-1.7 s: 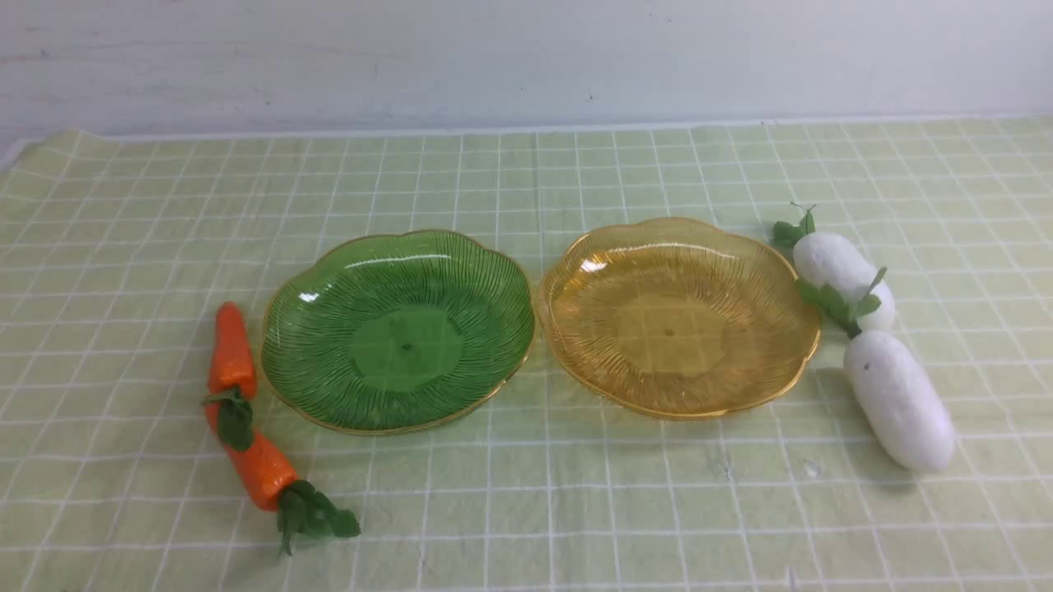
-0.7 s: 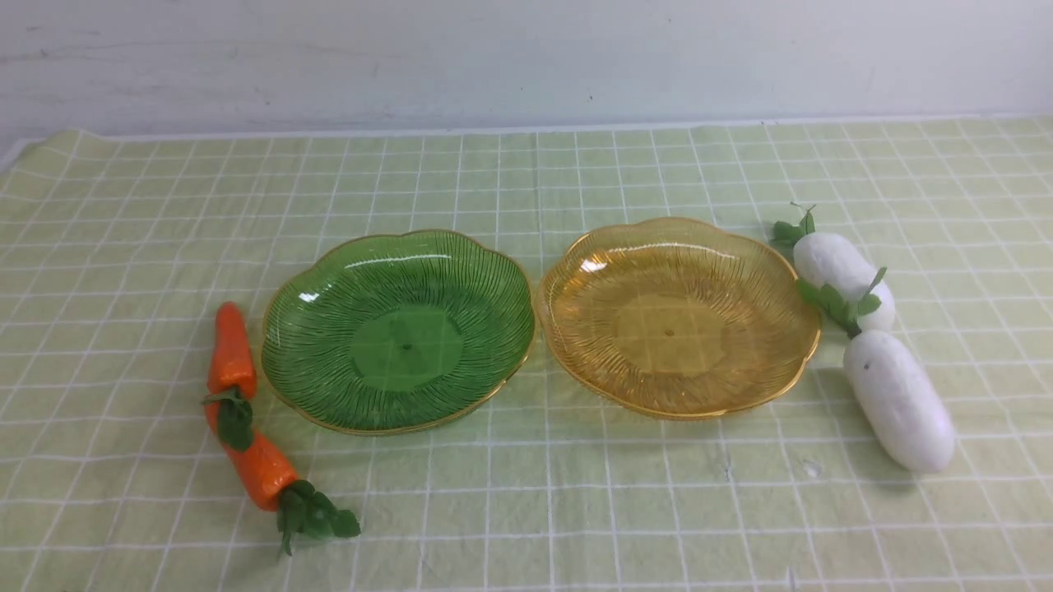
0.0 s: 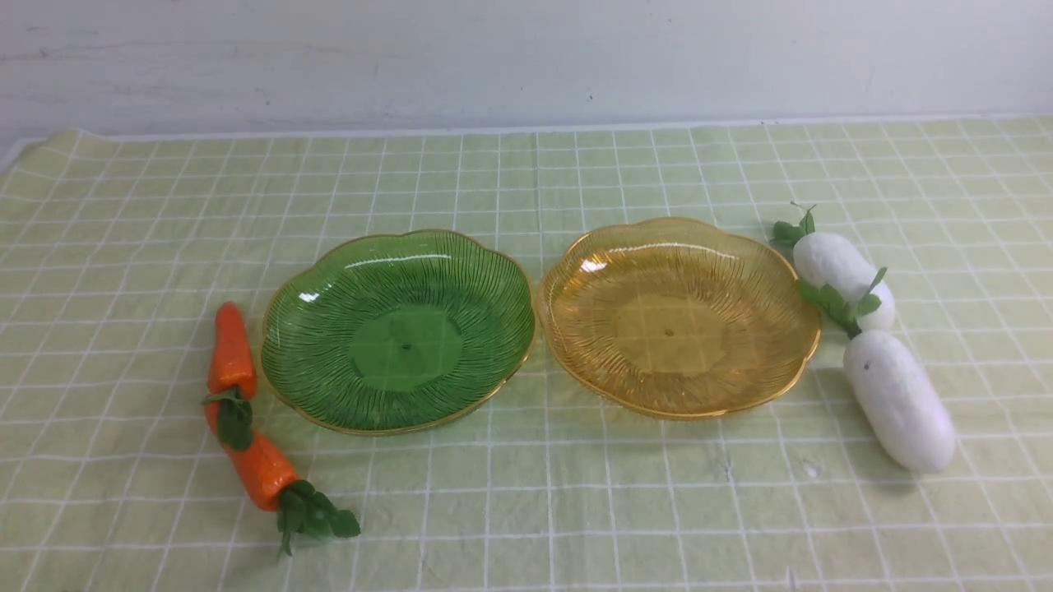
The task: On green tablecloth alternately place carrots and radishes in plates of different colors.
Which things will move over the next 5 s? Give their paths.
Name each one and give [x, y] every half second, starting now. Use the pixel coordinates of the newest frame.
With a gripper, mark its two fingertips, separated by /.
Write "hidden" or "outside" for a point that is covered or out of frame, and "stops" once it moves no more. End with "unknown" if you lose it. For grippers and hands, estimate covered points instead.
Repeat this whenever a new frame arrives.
white radish: [892, 386] [892, 386] [892, 386] [892, 386] [892, 386] [881, 363] [855, 306] [829, 248] [767, 243] [672, 306] [661, 321]
robot's left gripper: outside outside [176, 560]/[176, 560] outside outside outside outside outside outside stops
robot's right gripper: outside outside outside [1045, 486]/[1048, 487] [927, 372]/[995, 372] [880, 441]/[951, 437] [892, 451]/[947, 445] [887, 325]/[945, 326] [742, 297]/[799, 286] [754, 276]/[824, 254] [846, 242]/[919, 237]

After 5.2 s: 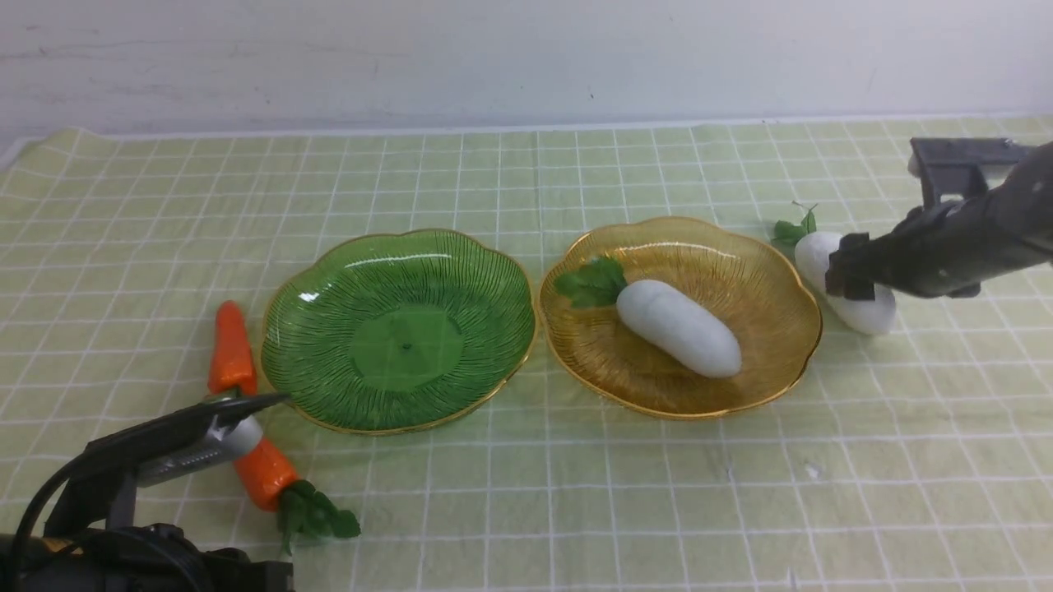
white radish: [841, 276] [839, 263] [803, 176] [758, 304] [724, 319] stops
orange carrot: [275, 479] [275, 479] [275, 479] [275, 479] [275, 479] [275, 479] [271, 478] [252, 477] [244, 488] [225, 471] [263, 357]
robot's left gripper: outside outside outside outside outside [227, 511]/[281, 501] [210, 481]/[281, 453] [221, 512]/[287, 476] [237, 508]/[273, 490] [167, 586]/[211, 572] [239, 370]/[279, 361]
robot's right gripper: [835, 289]/[899, 286] [833, 309]/[883, 306] [802, 218]/[851, 227] [761, 339]/[814, 333] [754, 343]/[829, 334] [805, 295]/[861, 294] [947, 583]/[986, 569] outside outside outside [929, 544]/[967, 529]

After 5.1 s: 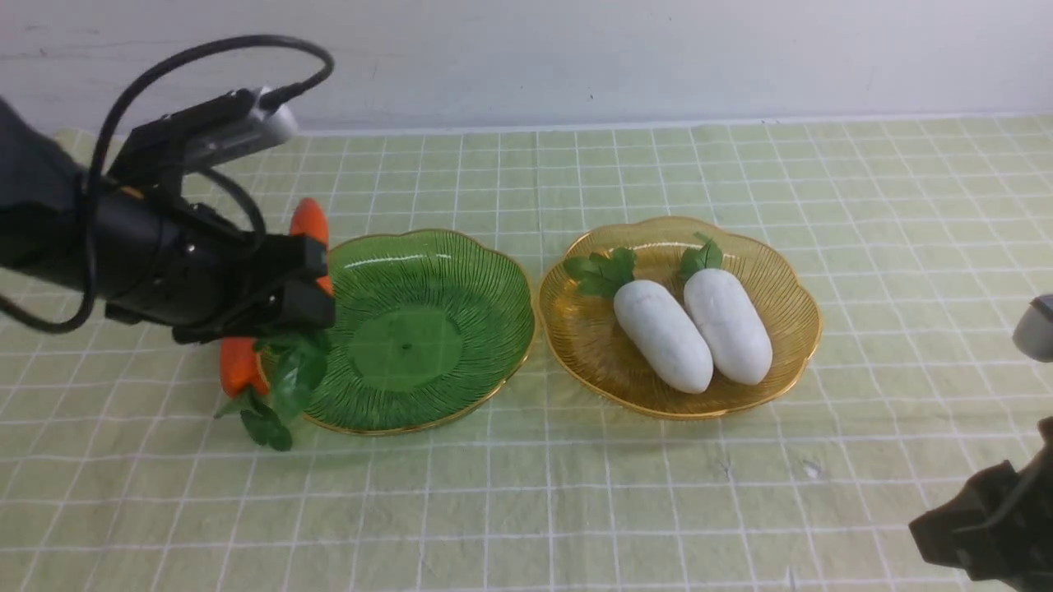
orange carrot: [303, 301] [393, 332] [414, 340] [400, 337] stops
orange carrot: [244, 368] [244, 368] [240, 369] [235, 371] [197, 310] [302, 346] [321, 371] stops
robot's left gripper: [282, 327]/[320, 319] [321, 327]/[377, 312] [188, 302]/[227, 280] [225, 354]/[254, 333] [186, 273]/[217, 260] [314, 302]/[345, 301] [316, 322]/[375, 317] [345, 312]/[351, 312] [342, 316]/[342, 316] [334, 239]/[334, 239] [309, 11]/[309, 11]
robot's right gripper: [928, 540]/[965, 525] [926, 531]/[962, 515] [926, 532]/[962, 516] [926, 532]/[962, 516] [926, 533]/[962, 517] [919, 550]/[946, 534] outside/[994, 588] outside outside [1048, 575]/outside outside

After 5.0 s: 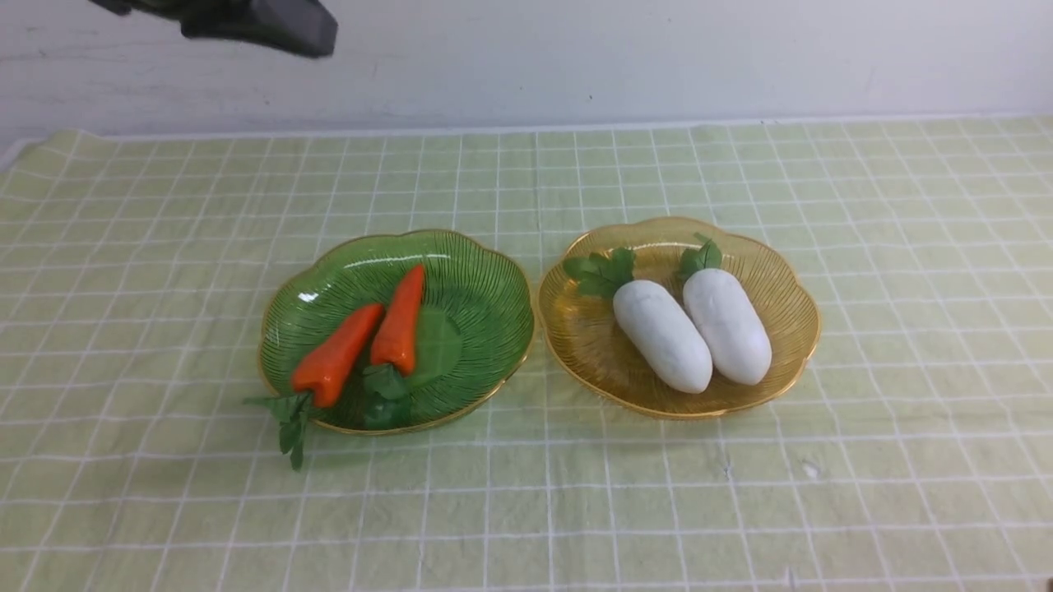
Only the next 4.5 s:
robot's left gripper: outside [111, 154]/[111, 154] outside outside outside [83, 586]/[83, 586] outside stops

